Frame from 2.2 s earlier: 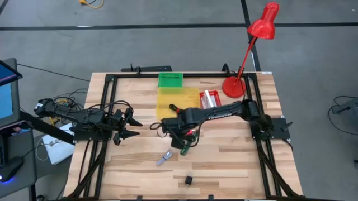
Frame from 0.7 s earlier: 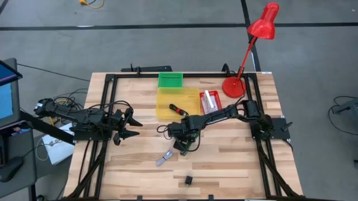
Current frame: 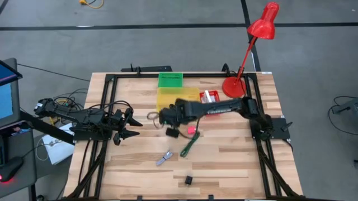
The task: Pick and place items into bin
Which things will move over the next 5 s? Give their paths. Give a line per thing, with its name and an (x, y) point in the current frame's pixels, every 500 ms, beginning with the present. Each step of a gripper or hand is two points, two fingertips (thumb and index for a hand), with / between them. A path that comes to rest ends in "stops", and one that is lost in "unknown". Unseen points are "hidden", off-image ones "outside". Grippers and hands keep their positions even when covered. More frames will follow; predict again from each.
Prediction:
robot's right gripper: (172, 119)/(173, 118) (173, 100)/(174, 97) (174, 104)/(177, 96) (184, 127)/(184, 118) (185, 145)/(184, 138) (187, 151)/(186, 145) (188, 152)/(187, 147) (185, 152)/(185, 151) (177, 138)/(177, 138) (173, 105)/(173, 104) (173, 103)/(173, 99)

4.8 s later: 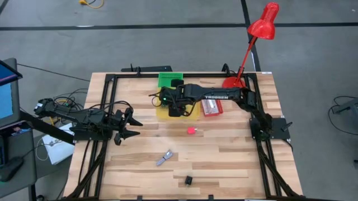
lavender cable bundle: (164, 158) (164, 158) (164, 158) (164, 158) (164, 158) (164, 158) (164, 158) (165, 158) (165, 159) (166, 160) (168, 148)
robot's left gripper: (143, 125)/(140, 133) (143, 123)/(142, 130) (145, 127)/(143, 134) (152, 140)/(150, 148) (160, 151)/(160, 158) (167, 154)/(167, 161) (164, 147)/(165, 154) (164, 152)/(165, 159) (164, 154)/(165, 161) (165, 155)/(166, 163) (164, 155)/(165, 156)
robot's right gripper: (171, 99)/(171, 97) (188, 111)/(188, 107) (197, 123)/(197, 120) (198, 122)/(198, 118) (199, 111)/(199, 107) (209, 92)/(210, 88) (212, 89)/(214, 85) (217, 92)/(218, 88) stops

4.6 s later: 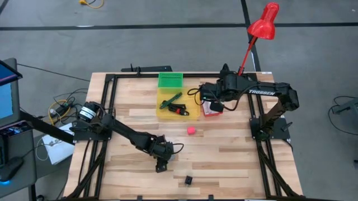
lavender cable bundle: (167, 160) (168, 145) (169, 129) (170, 114) hidden hidden hidden (166, 107) stops
robot's left gripper: (165, 155)/(166, 162) (165, 154)/(165, 156) (167, 132)/(167, 133) (167, 110)/(167, 111) (172, 105)/(171, 106) (170, 98)/(170, 103) (166, 98)/(165, 103) (162, 96)/(163, 102) (146, 95)/(148, 102) (130, 96)/(133, 103) (130, 99)/(133, 106)
robot's right gripper: (218, 92)/(219, 88) (218, 92)/(219, 88) (218, 92)/(219, 88) (218, 92)/(219, 88) (219, 92)/(220, 88) (219, 92)/(220, 88) (218, 94)/(220, 90) (216, 106)/(217, 102) (199, 122)/(199, 118) (193, 125)/(193, 121) (193, 134)/(192, 125)

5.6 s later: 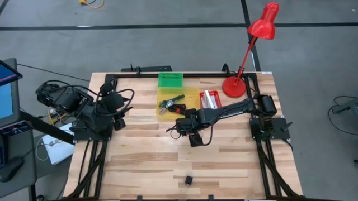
robot's left gripper: (130, 100)/(132, 107) (130, 100)/(132, 107) (130, 101)/(132, 108) (130, 101)/(132, 108) (130, 101)/(132, 108) (130, 101)/(132, 108) (130, 101)/(132, 108) (130, 101)/(132, 108) (130, 101)/(132, 108) (130, 92)/(134, 99) (138, 104)/(141, 110)
robot's right gripper: (190, 135)/(188, 125) (189, 133)/(188, 124) (192, 134)/(190, 125) (191, 134)/(190, 124) (192, 135)/(190, 126) (191, 134)/(190, 126) (190, 133)/(190, 128) (188, 133)/(188, 128) (181, 128)/(180, 123) (176, 124)/(176, 119) (170, 121)/(169, 115)

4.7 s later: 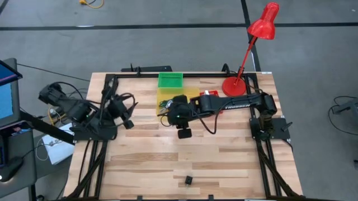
pink charger plug: hidden (163, 117) (159, 118) (156, 119) (158, 121) (161, 122) (165, 124) (166, 122) (166, 123) stops
robot's left gripper: (134, 95)/(137, 102) (143, 114)/(144, 121) (145, 118)/(145, 125) (151, 122)/(152, 127) (151, 119)/(152, 124) (153, 119)/(154, 121) (163, 125)/(163, 127) (165, 120)/(165, 122) (166, 119)/(165, 122) (167, 119)/(166, 122) (168, 122)/(168, 124)
robot's right gripper: (174, 123)/(173, 117) (166, 120)/(165, 114) (159, 121)/(158, 114) (158, 122)/(157, 116) (159, 124)/(158, 118) (163, 126)/(163, 120) (166, 126)/(165, 120) stops

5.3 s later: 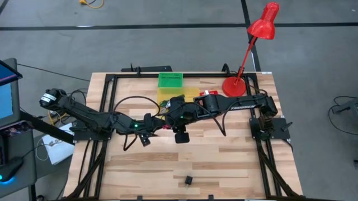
pink charger plug: (167, 125) (167, 125) (168, 125) (169, 115) (167, 90) (164, 74) (170, 71) (168, 73) (167, 78) (168, 81) (169, 84)
human hand: outside outside outside outside outside (128, 200)/(125, 195) (139, 196)/(140, 189) (138, 192)/(142, 184) (138, 193)/(143, 185) outside outside
robot's left gripper: (169, 123)/(168, 125) (168, 124)/(168, 125) (168, 125)/(168, 126) (168, 113)/(167, 115) (166, 86)/(166, 90) (160, 69)/(161, 74) (169, 69)/(170, 73) (166, 72)/(166, 77) (166, 74)/(166, 80) (165, 72)/(165, 78) (159, 70)/(161, 77)
robot's right gripper: (168, 127)/(167, 121) (168, 127)/(167, 121) (170, 131)/(168, 117) (184, 126)/(183, 112) (194, 125)/(193, 111) (198, 117)/(197, 103) (199, 107)/(198, 94) (199, 105)/(198, 92) (199, 105)/(198, 92) (199, 106)/(199, 93) (195, 127)/(195, 115)

